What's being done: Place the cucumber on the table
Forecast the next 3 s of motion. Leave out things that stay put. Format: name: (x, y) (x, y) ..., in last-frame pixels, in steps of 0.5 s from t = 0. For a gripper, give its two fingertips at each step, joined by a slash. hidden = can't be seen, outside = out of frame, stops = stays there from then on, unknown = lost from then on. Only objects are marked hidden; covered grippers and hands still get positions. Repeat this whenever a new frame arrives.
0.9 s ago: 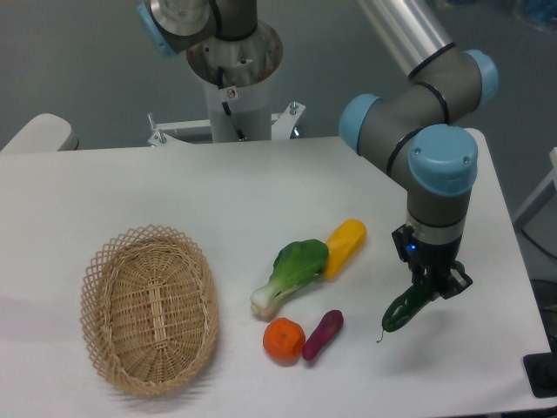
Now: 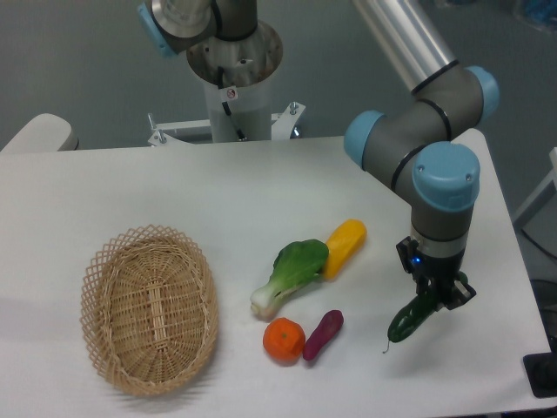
green cucumber: (414, 314) (422, 332) (414, 334) (406, 329) (415, 326) stops
gripper: (435, 299)/(428, 294) (440, 318)/(433, 313) (432, 319)/(425, 314) (422, 317)/(413, 311) (455, 327)/(412, 299) (481, 327)/(432, 300) (494, 289)/(447, 255)

